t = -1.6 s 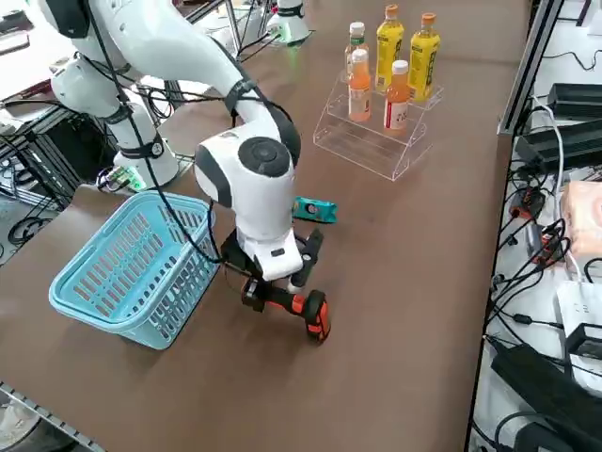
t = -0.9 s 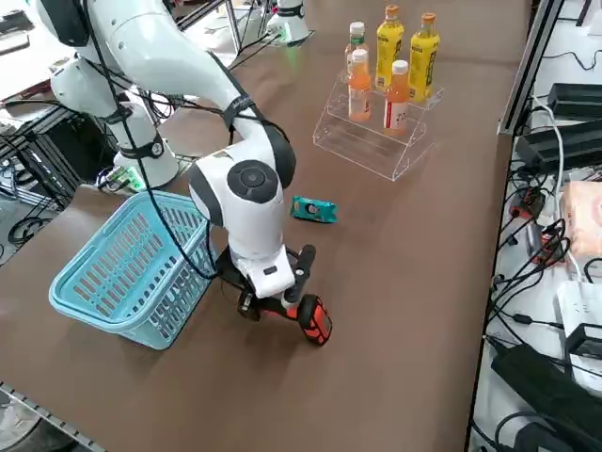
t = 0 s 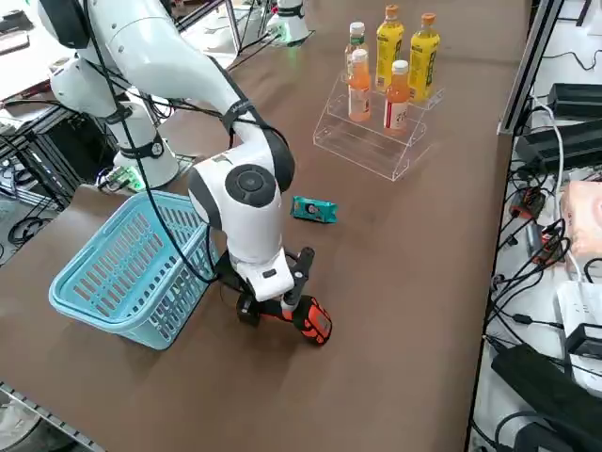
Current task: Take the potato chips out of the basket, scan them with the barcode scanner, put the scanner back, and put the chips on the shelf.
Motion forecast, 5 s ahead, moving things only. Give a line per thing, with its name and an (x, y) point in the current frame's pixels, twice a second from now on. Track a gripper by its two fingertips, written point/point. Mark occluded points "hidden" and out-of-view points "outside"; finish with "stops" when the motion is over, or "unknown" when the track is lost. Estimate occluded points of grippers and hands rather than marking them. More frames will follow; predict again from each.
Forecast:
teal potato chip pack: (314, 210) (314, 210) (314, 210) (314, 210) (314, 210) (314, 210) (314, 210) (314, 210) (317, 202) (321, 192) (325, 182)
gripper: (254, 321)/(263, 300) (255, 323)/(267, 294) (278, 274)/(290, 241) (309, 202)/(322, 180) (319, 185)/(332, 171) (308, 199)/(321, 184) (307, 202)/(321, 187) (304, 210)/(318, 195) (300, 216)/(315, 201) (303, 217)/(310, 209) (309, 196)/(314, 192)

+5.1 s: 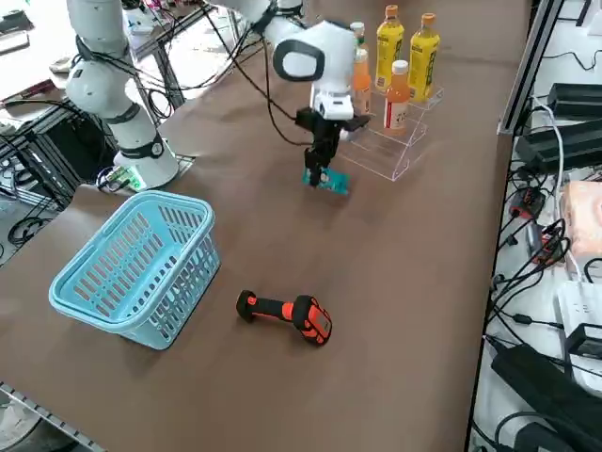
teal potato chip pack: (326, 180) (336, 163) (346, 145) (357, 128) (358, 131) (359, 135) (359, 145) stops
gripper: (314, 185)/(319, 182) (331, 153)/(336, 149) (343, 135)/(348, 130) (347, 133)/(353, 128) (350, 134)/(355, 130) (350, 138)/(356, 133) (348, 138)/(357, 131) (344, 139)/(362, 125) (345, 147)/(362, 132) (333, 156)/(352, 136) (319, 130)/(340, 108)

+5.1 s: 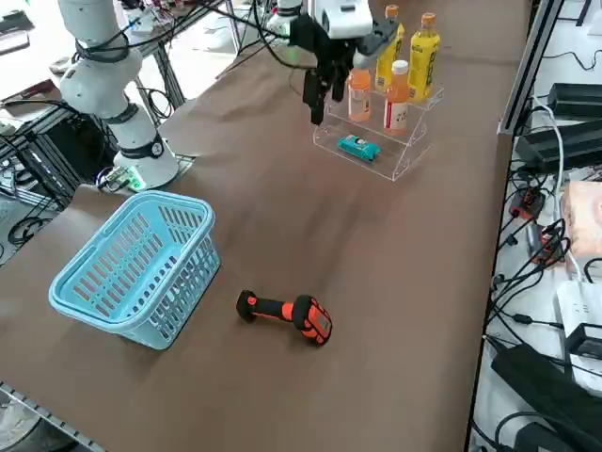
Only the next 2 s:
gripper: (315, 120)/(337, 98) (302, 83)/(326, 60) (296, 78)/(320, 54) (297, 72)/(321, 48) (271, 68)/(298, 45)

